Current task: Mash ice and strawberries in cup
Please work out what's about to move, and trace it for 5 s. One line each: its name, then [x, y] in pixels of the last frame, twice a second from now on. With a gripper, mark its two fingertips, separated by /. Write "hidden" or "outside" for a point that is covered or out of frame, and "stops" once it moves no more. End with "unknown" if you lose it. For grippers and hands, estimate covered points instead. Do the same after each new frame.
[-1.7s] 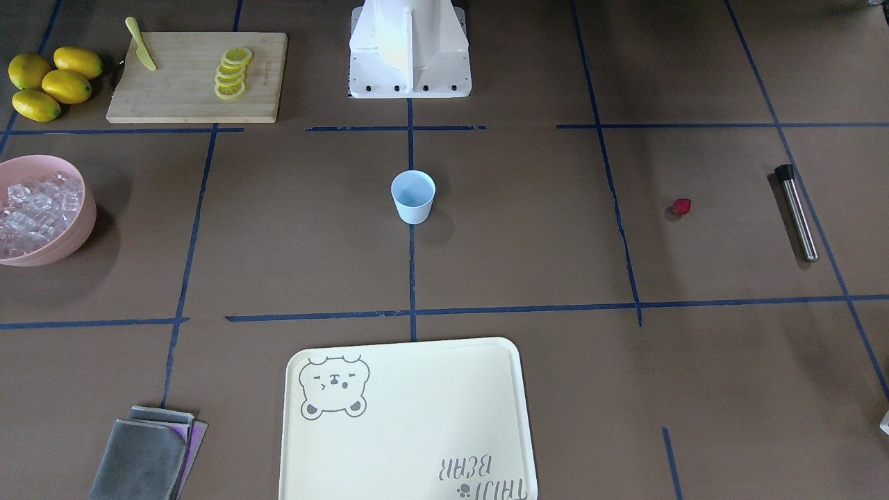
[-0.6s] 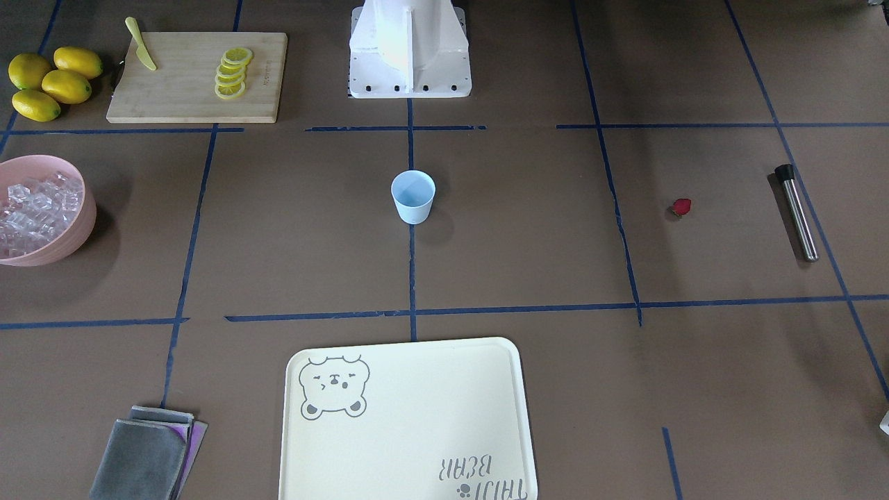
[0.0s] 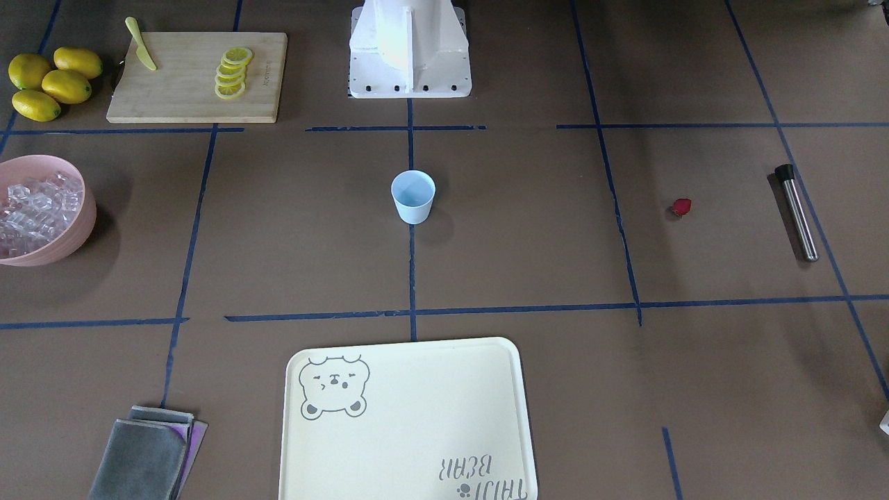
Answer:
robot's right gripper: outside outside outside outside [6, 173]/outside [26, 174]/outside [33, 178]/outside [34, 186]/[0, 197] stops

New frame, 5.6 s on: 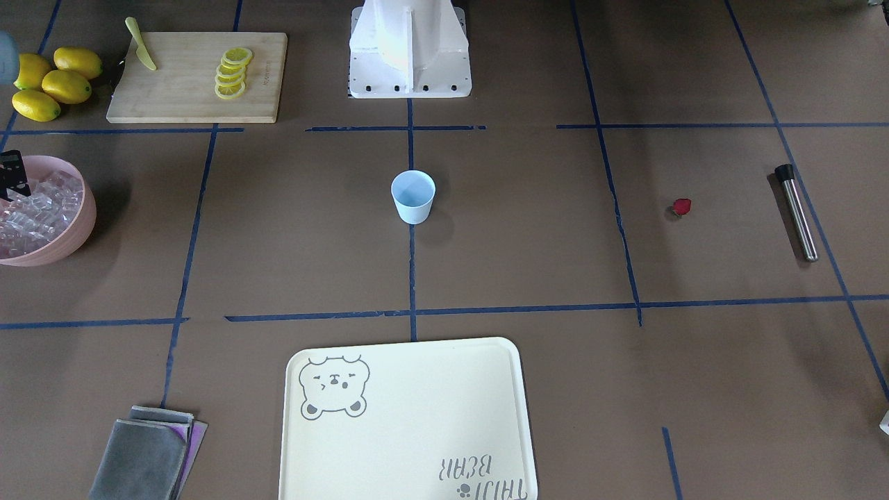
clear ice cube: [14, 194] hidden hidden hidden [203, 200] [321, 175] [357, 176] [393, 177] [406, 181] [410, 186] [414, 191]
robot's right gripper: [30, 194]/[17, 198] [9, 183]/outside outside [38, 213]/[22, 216] [223, 207]/[209, 209] [341, 176]/[327, 177] [390, 176]/[377, 177] [410, 181]/[397, 182] [420, 178]/[407, 180] stops

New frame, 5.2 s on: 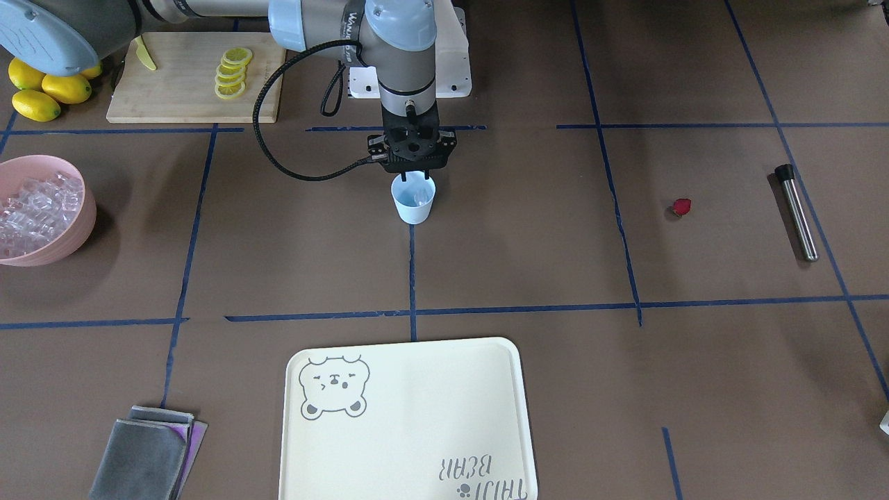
robot's right gripper: [425, 179]/[411, 181] [430, 178]/[406, 180] [441, 173]/[395, 178] [444, 170]/[393, 175] [402, 173]/[348, 178] [282, 162]/[222, 166] [151, 161]/[87, 165] [47, 169]/outside [27, 191]/outside [50, 192]/outside [62, 192]/[10, 202]

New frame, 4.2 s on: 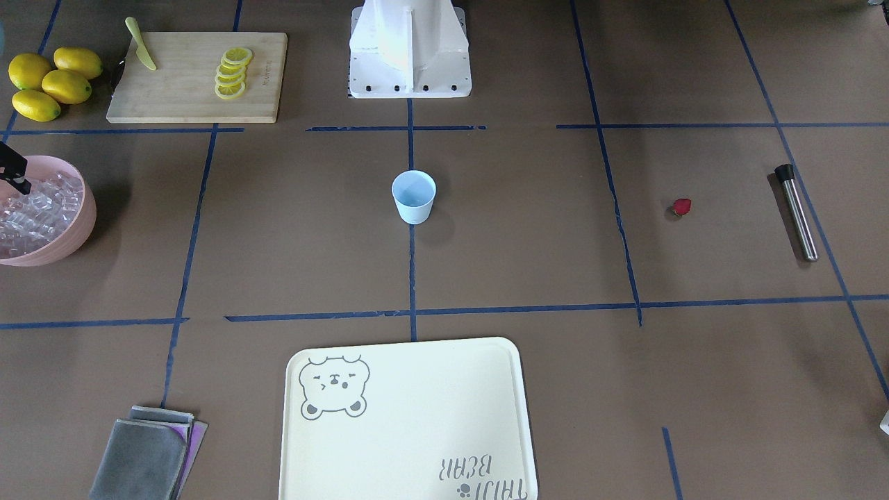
clear ice cube: [40, 203] [40, 203] [40, 203] [40, 203] [40, 203] [40, 203] [40, 203] [39, 201] [36, 194] [32, 187] [93, 183]
robot's right gripper: [31, 194]/outside [56, 192]/[0, 202] [64, 193]/[14, 203] [65, 196]/[22, 204] [62, 198]/[27, 205] [62, 198]/[27, 205] [63, 200]/[29, 207] [63, 202]/[30, 209] [55, 203]/[36, 207] [45, 197]/[30, 200] [60, 186]/[44, 189]

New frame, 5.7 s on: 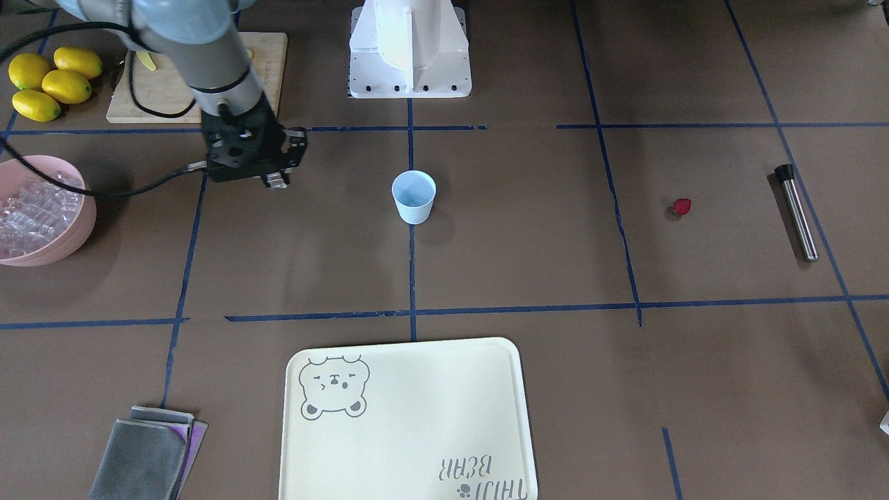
clear ice cube: [276, 181] [362, 178] [420, 176] hidden hidden hidden hidden hidden hidden hidden hidden
robot's right gripper: [277, 185]/[262, 188] [405, 178]/[391, 179] [429, 178]/[415, 179] [425, 180]/[412, 181] [423, 180]/[409, 181] [434, 177]/[399, 179] [443, 172]/[394, 174] [437, 171]/[385, 172] [325, 170]/[268, 173] [191, 163]/[127, 168] [80, 176]/[11, 176]

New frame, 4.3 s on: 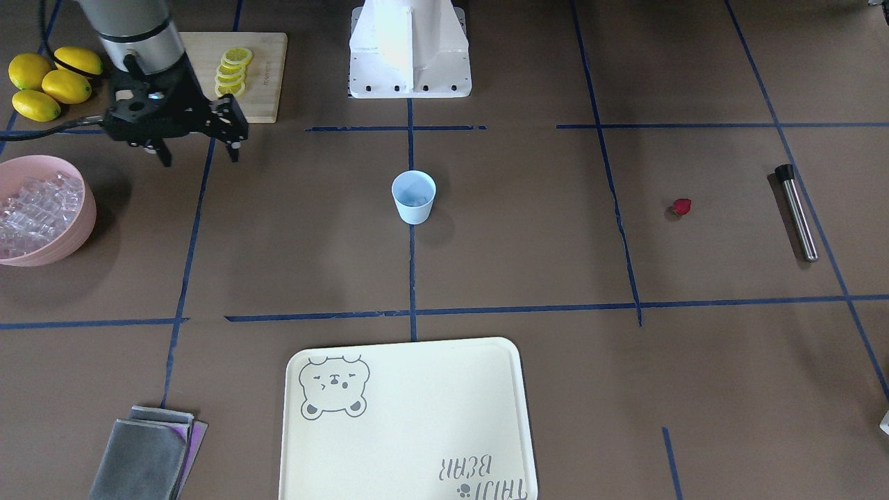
robot's right gripper: [239, 163]/[177, 167] [107, 169]/[38, 172] [54, 192]/outside [35, 212]/outside [33, 221]/outside [30, 233]/outside [35, 234]/outside [47, 224]/[0, 223] [45, 219]/outside [47, 222]/[4, 221] [45, 223]/[8, 222]

